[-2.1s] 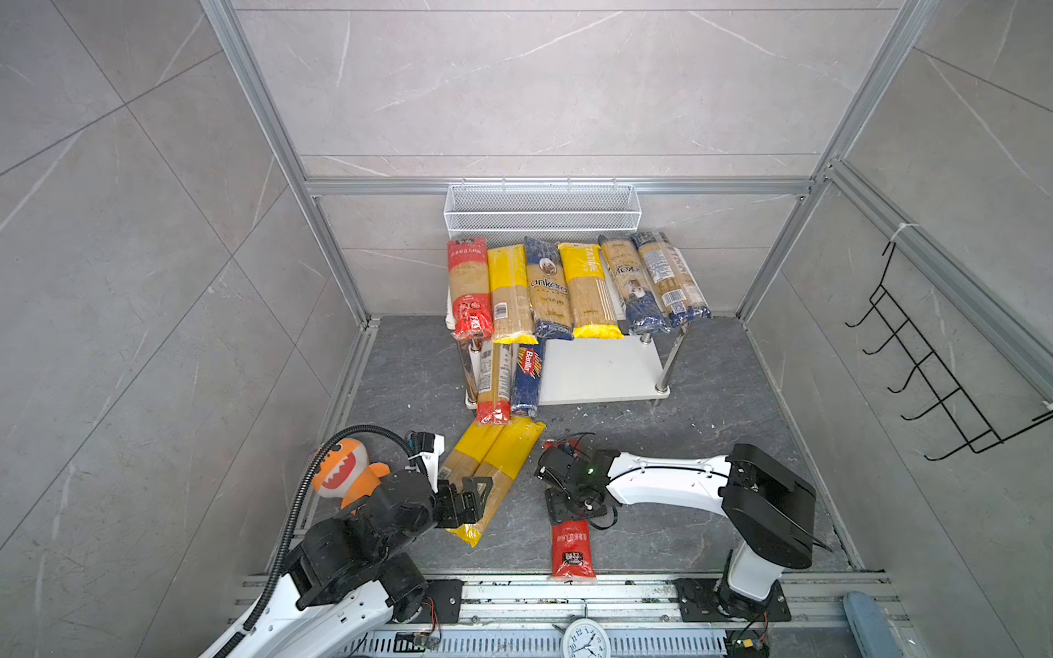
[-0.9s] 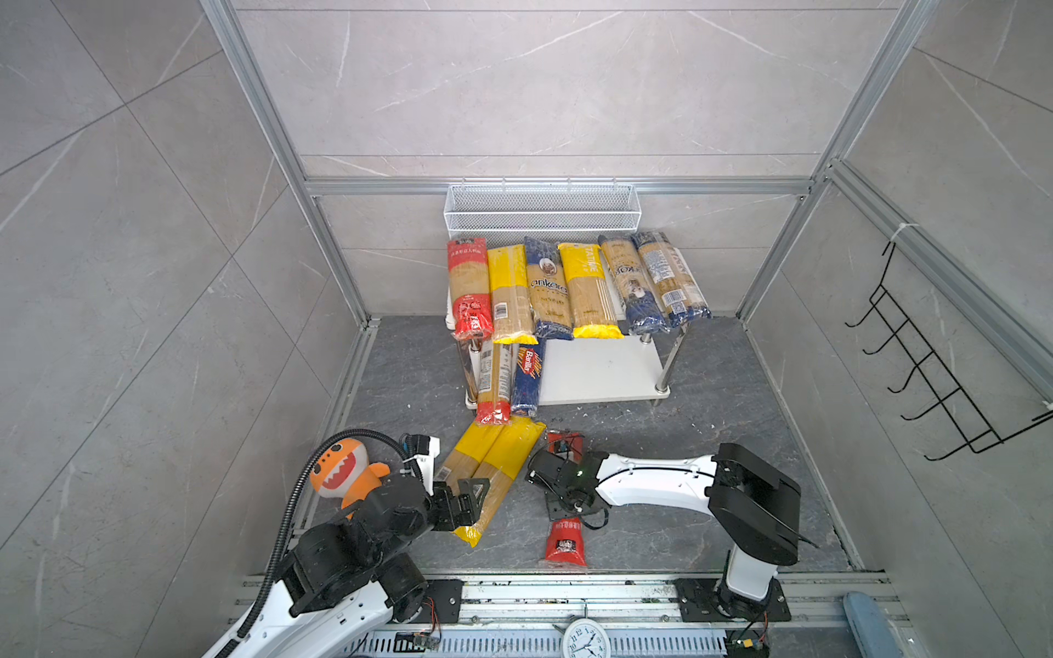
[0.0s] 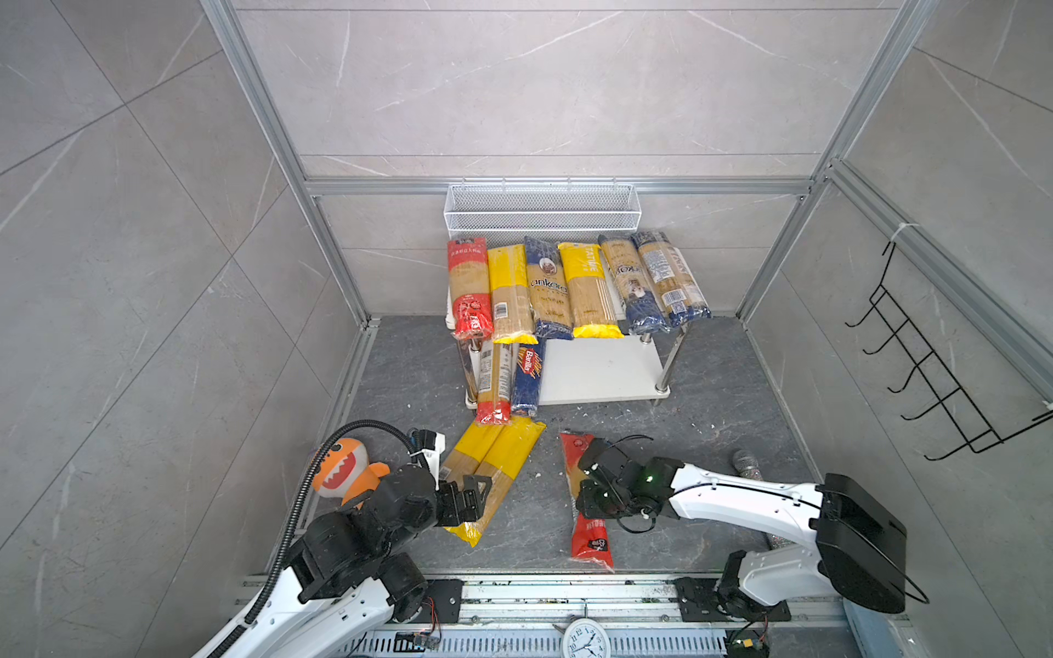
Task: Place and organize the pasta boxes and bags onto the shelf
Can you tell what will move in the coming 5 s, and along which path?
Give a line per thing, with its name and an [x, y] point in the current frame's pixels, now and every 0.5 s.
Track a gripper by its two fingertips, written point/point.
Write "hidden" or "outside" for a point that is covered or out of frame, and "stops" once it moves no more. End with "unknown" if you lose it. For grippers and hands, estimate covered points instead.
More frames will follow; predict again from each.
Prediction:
red spaghetti bag: [586, 500] [587, 450] [577, 389] [563, 361] stops
left gripper: [484, 508]/[492, 479] [485, 505]/[493, 474] [484, 497]/[491, 465] [484, 491]/[490, 458] [484, 489]/[489, 456] [487, 494]/[493, 462] [505, 505]/[509, 476] [514, 510]/[518, 484] [514, 506]/[510, 483] [520, 496]/[500, 475] [520, 488]/[498, 474]
right gripper: [577, 505]/[591, 490] [579, 456]/[592, 442] [567, 396]/[581, 383] [555, 368]/[568, 356] [559, 372]/[572, 358] [572, 394]/[585, 386] [580, 433]/[597, 443] [591, 461]/[613, 480] [598, 474]/[623, 495] [605, 480]/[629, 502] [614, 479]/[640, 503]

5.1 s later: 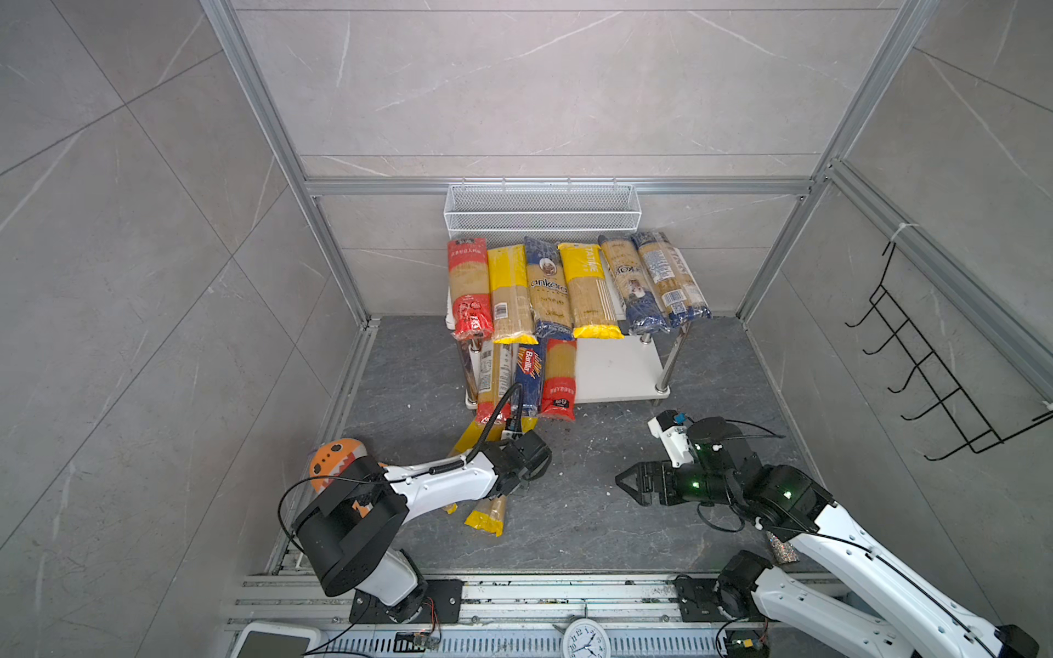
yellow spaghetti bag: [502, 472] [510, 505] [541, 487] [571, 444] [581, 404] [589, 372] [588, 357] [595, 357] stops
left gripper: [520, 487]/[498, 474] [522, 525]/[498, 513] [545, 510]/[538, 489] [570, 467]/[581, 447] [579, 425]/[590, 408] [587, 390]/[599, 375] [587, 366]/[599, 354] [590, 357]/[602, 344] [571, 381]/[577, 367] [538, 425]/[532, 408] [505, 468]/[487, 449]
right gripper: [615, 479]/[642, 503] [622, 479]/[648, 505] [637, 479]/[668, 512] [657, 481]/[688, 520] [658, 482]/[688, 521] [653, 485]/[681, 520] [656, 477]/[680, 513] [660, 474]/[683, 510] [653, 473]/[676, 507] [638, 472]/[662, 503] [623, 471]/[647, 499]

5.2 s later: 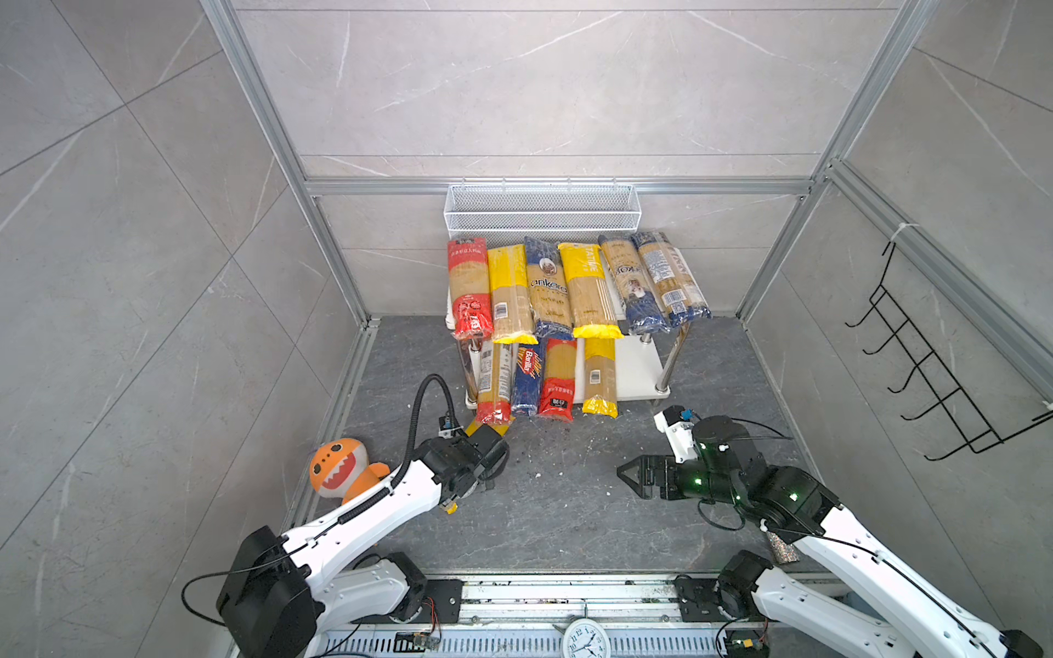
yellow and clear spaghetti bag: [471, 457] [470, 457] [469, 458] [473, 460] [484, 466] [484, 466] [488, 466] [492, 472] [491, 500] [497, 496] [508, 474]
left gripper: [492, 485]/[469, 466] [491, 474]/[464, 458] [490, 466]/[461, 453] [495, 473]/[464, 461] [513, 490]/[477, 484] [508, 492]/[477, 484] [505, 497]/[480, 491] [500, 507]/[485, 499] [492, 530]/[496, 511] [493, 528]/[502, 510] [503, 508]/[515, 489]

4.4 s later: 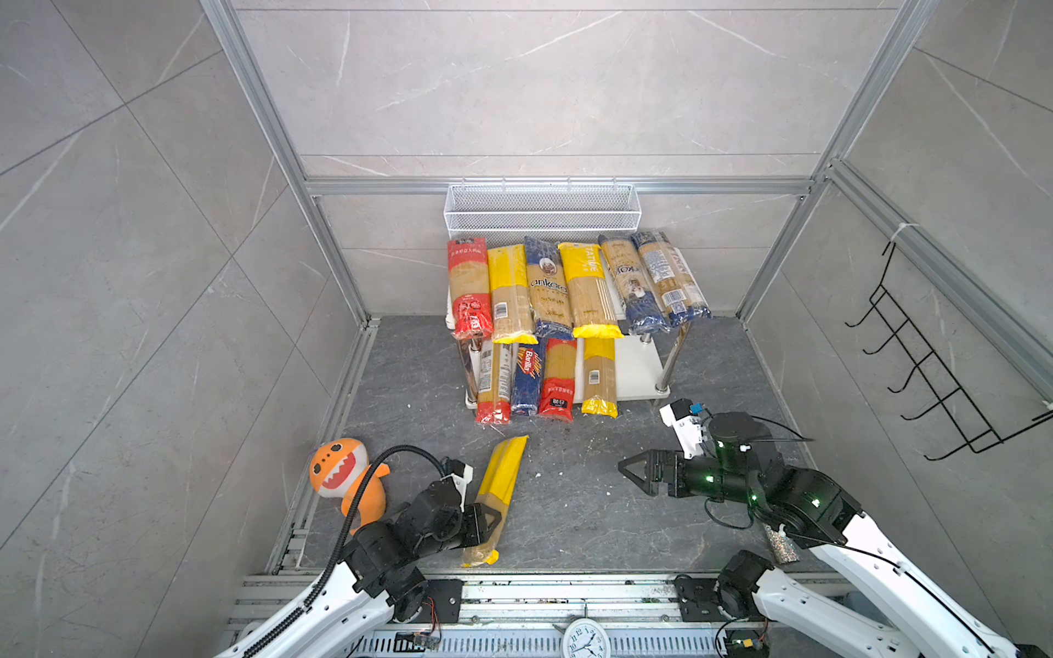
yellow and clear spaghetti bag: [495, 500] [502, 479] [534, 433] [567, 383] [592, 358] [610, 347] [625, 345] [638, 341] [633, 345] stops
left gripper: [492, 531]/[500, 513] [497, 515]/[508, 495] [527, 465]/[538, 448] [560, 410]/[571, 396] [588, 380]/[600, 367] [612, 364]/[624, 350] [623, 371]/[634, 358] [637, 359]/[648, 345] [642, 367]/[653, 354] [649, 400]/[661, 385] [610, 454]/[622, 436]
right gripper: [619, 466]/[648, 495] [619, 466]/[652, 495] [628, 465]/[661, 498] [639, 465]/[672, 500] [646, 459]/[673, 495] [650, 449]/[668, 484] [661, 453]/[679, 491] [678, 457]/[696, 497] [683, 457]/[699, 498] [690, 459]/[708, 499] [680, 455]/[693, 492]

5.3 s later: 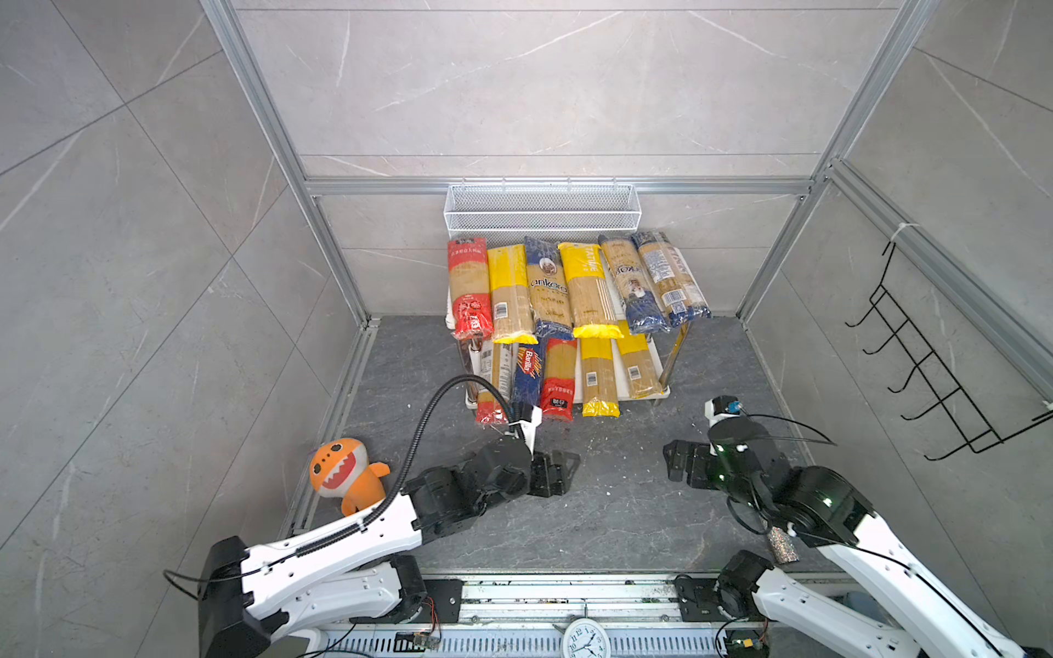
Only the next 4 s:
left gripper: [569, 484]/[579, 459] [501, 479]/[498, 450] [459, 457]/[453, 429] [437, 447]/[429, 419] [434, 447]/[425, 419] [437, 441]/[429, 413] [442, 438]/[436, 410] stops
right gripper: [663, 447]/[670, 479] [654, 430]/[652, 458] [674, 418]/[669, 443] [694, 412]/[686, 436] [691, 406]/[682, 427] [688, 400]/[677, 424] [680, 403]/[670, 429] stops

